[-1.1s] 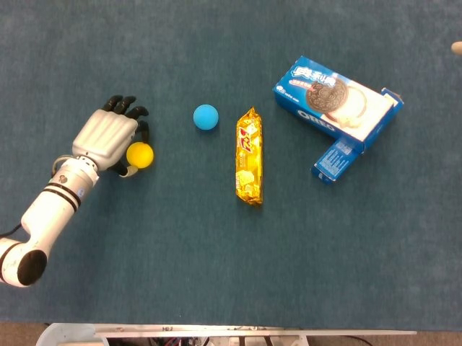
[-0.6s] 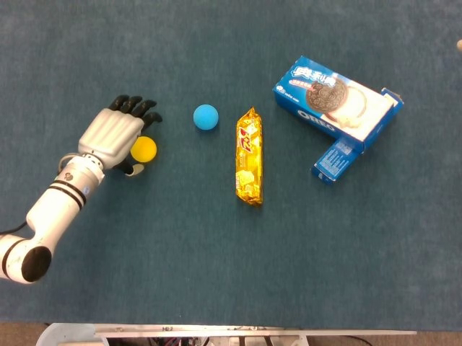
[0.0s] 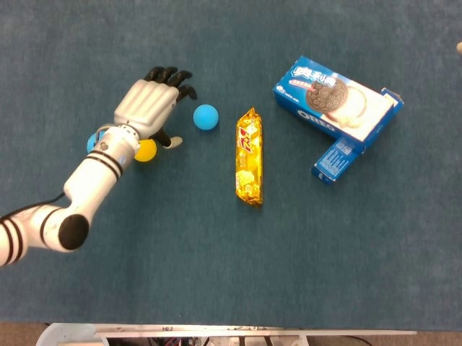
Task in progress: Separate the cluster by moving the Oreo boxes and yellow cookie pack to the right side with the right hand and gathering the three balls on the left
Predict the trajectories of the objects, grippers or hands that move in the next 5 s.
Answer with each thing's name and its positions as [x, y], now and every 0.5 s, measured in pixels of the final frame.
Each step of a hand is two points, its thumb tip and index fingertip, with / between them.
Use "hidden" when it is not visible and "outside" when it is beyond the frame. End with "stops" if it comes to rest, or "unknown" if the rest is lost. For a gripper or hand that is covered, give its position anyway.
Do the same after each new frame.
small blue ball: [206, 117] [206, 117] [206, 117] [206, 116] [193, 110] [162, 107] [133, 121] [140, 120] stops
left robot hand: [180, 140]/[194, 97] [191, 136]/[207, 95] [196, 134]/[209, 99] [199, 131]/[208, 102] [189, 124]/[196, 96] [158, 122]/[165, 94] [128, 135]/[136, 107] [133, 128]/[142, 93] [121, 116]/[127, 71] [86, 124]/[88, 70] [48, 165]/[51, 111]
right robot hand: [461, 112]/[458, 48] outside outside outside outside outside [461, 113]/[461, 49] outside [452, 125]/[440, 62] [415, 152]/[382, 97] [361, 190]/[301, 147]

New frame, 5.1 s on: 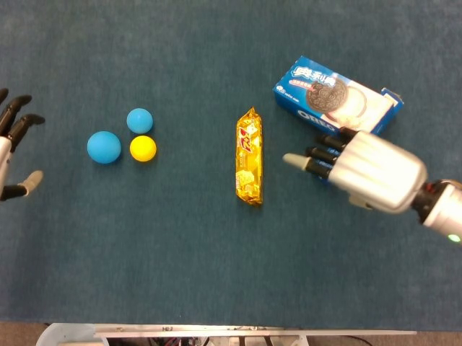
yellow cookie pack: [249, 158] [249, 158] [249, 158] [249, 158] [249, 158] [270, 156] [295, 162] [303, 166] stops
left robot hand: [40, 174]/[43, 120] [29, 187]/[31, 134] [18, 199]/[19, 146] [9, 204]/[7, 150] [6, 208]/[3, 153] [11, 207]/[8, 152] [18, 207]/[17, 153] [23, 206]/[23, 152] [22, 195]/[22, 141] [21, 182]/[21, 128] [14, 183]/[9, 128]
right robot hand: [350, 198]/[284, 157] [310, 200]/[249, 171] [276, 200]/[218, 181] [265, 192]/[207, 175] [262, 184]/[214, 171] [278, 174]/[248, 165] [300, 178]/[268, 167] [311, 178]/[261, 160] [343, 151]/[289, 110] [424, 128]/[394, 66] outside

